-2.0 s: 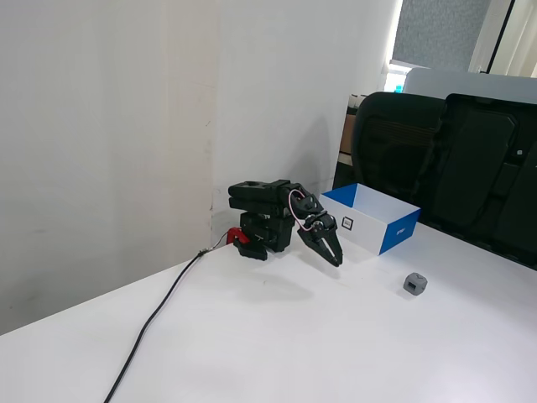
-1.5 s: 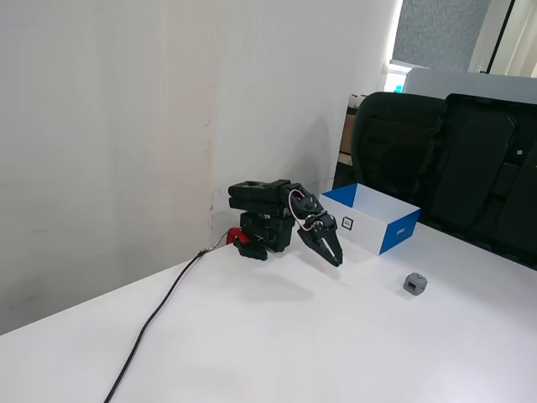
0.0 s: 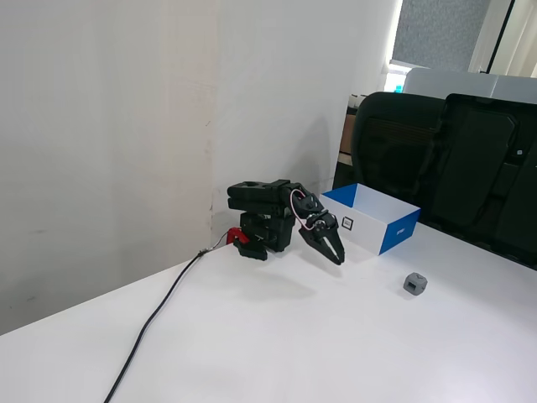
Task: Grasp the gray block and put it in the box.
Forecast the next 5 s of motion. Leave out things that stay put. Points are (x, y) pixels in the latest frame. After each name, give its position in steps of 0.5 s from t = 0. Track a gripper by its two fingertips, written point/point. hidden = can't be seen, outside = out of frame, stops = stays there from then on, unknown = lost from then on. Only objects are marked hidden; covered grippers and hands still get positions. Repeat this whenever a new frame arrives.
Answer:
black robot gripper: (339, 265)/(343, 262) (333, 263)/(338, 261) (338, 253)/(343, 252) (350, 251)/(355, 249) (362, 251)/(367, 250) (372, 251)/(377, 251) (383, 252)/(388, 252) (388, 258)/(393, 258) (393, 261)/(398, 261) (394, 262)/(399, 262) (394, 266)/(399, 267)

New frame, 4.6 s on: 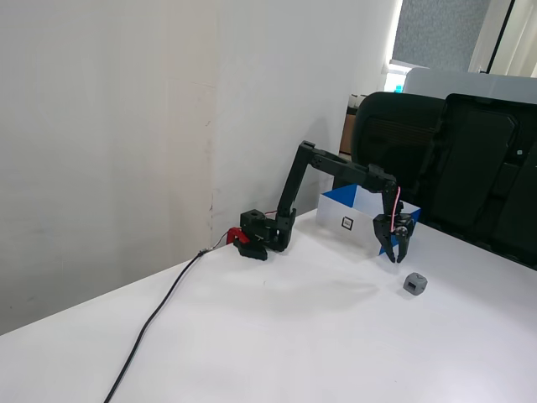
gray block: (415, 284) (415, 284) (415, 284) (415, 284) (415, 284) (415, 284) (415, 284) (415, 284) (414, 283) (413, 282) (409, 261)
black robot gripper: (394, 263)/(399, 263) (397, 267)/(402, 267) (408, 270)/(412, 271) (414, 274)/(422, 275) (411, 273)/(434, 277) (407, 273)/(432, 280) (405, 278)/(430, 286) (404, 284)/(429, 292) (405, 284)/(426, 291) (405, 284)/(424, 291) (403, 266)/(420, 269)

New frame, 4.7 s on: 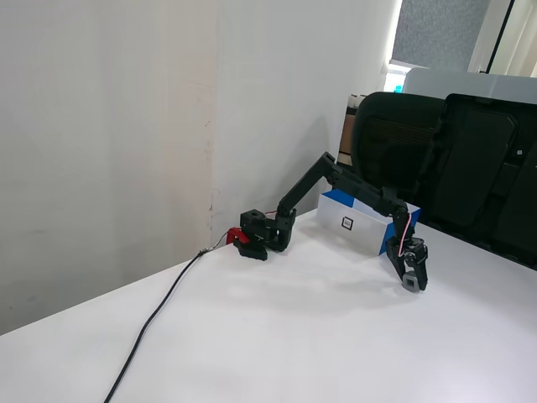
gray block: (412, 281) (407, 248) (401, 215) (397, 189) hidden hidden hidden hidden hidden hidden hidden
black robot gripper: (405, 285)/(423, 290) (401, 254)/(418, 255) (396, 223)/(413, 220) (392, 198)/(407, 193) (390, 199)/(402, 195) (388, 201)/(396, 198) (385, 209)/(389, 207) (377, 244)/(381, 242) (365, 271)/(370, 269) (340, 268)/(344, 266) (325, 275)/(330, 273)

